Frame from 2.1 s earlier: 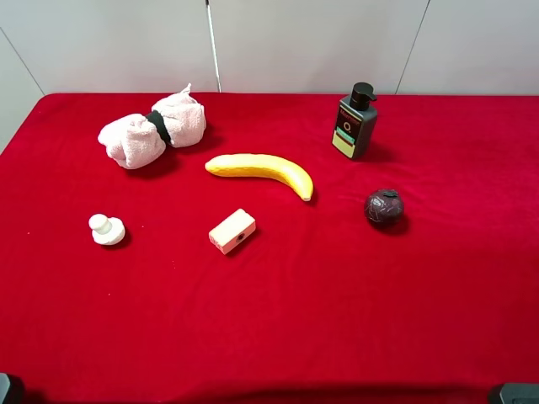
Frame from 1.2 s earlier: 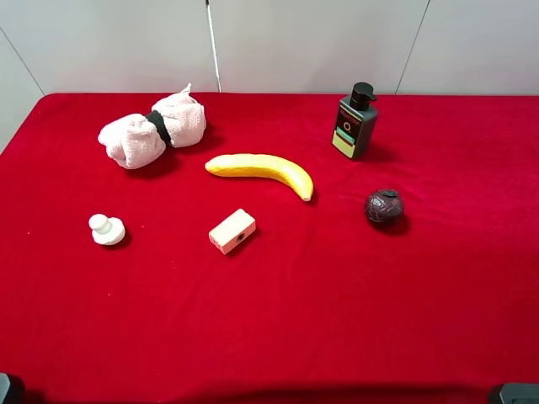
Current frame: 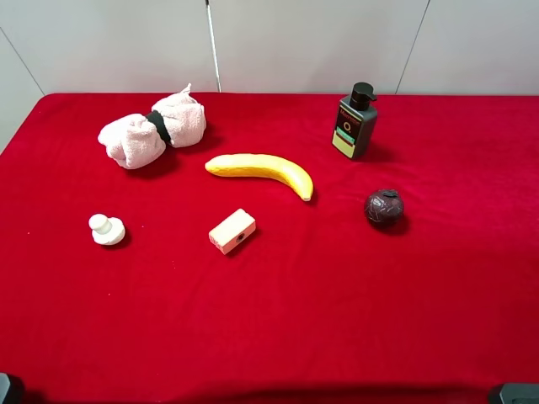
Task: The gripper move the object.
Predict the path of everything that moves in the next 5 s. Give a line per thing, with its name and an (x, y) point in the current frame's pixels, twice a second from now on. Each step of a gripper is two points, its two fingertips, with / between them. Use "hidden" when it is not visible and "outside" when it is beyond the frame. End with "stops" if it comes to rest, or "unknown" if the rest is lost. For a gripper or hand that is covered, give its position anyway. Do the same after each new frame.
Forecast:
black robot gripper: outside outside outside outside (522, 178)/(523, 163) (469, 164)/(467, 150) (390, 151)/(386, 139) (331, 132)/(324, 122) (288, 123)/(281, 113) (258, 126)/(252, 117) (246, 145)/(241, 136)

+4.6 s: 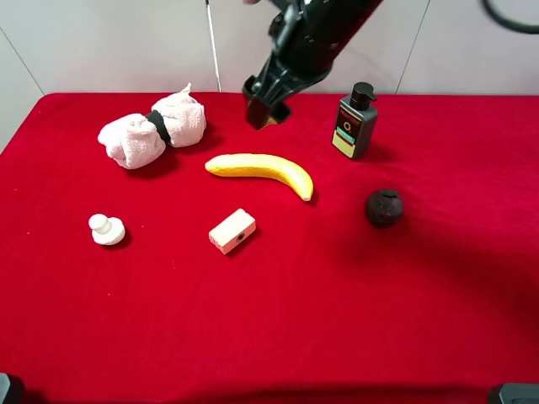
black robot gripper: (255, 127)/(248, 118) (245, 148)/(241, 139) (235, 168)/(233, 160) (239, 178)/(243, 165) (247, 182)/(258, 163) (248, 187)/(261, 163) (250, 192)/(264, 163) (250, 194)/(265, 162) (250, 194)/(265, 163) (251, 192)/(265, 166) (252, 190)/(265, 168)

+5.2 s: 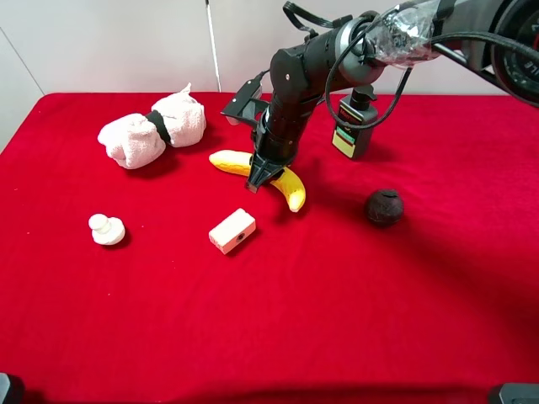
yellow banana: (263, 173) (265, 173) (269, 163) (277, 150) (295, 157) (329, 192) (360, 240) (373, 273) (372, 292) (369, 295) (368, 295)
black robot gripper: (252, 190)/(265, 168) (254, 190)/(267, 168) (257, 179)/(271, 157) (263, 166)/(277, 144) (279, 172)/(295, 150) (312, 209)/(329, 184) (344, 263)/(361, 233) (359, 301)/(376, 269) (356, 319)/(374, 288) (352, 322)/(371, 292) (350, 321)/(370, 291)

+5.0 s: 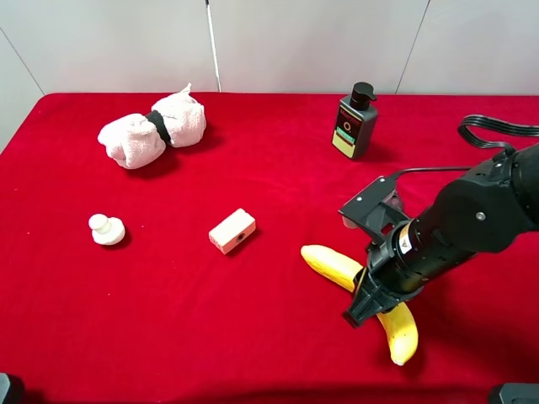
black robot gripper: (350, 321)/(370, 291) (348, 318)/(367, 288) (346, 317)/(367, 287) (345, 314)/(371, 280) (342, 311)/(376, 272) (340, 308)/(377, 268) (333, 275)/(362, 244) (374, 262)/(387, 239) (422, 255)/(423, 237) (486, 249)/(481, 233) (516, 269)/(513, 253)

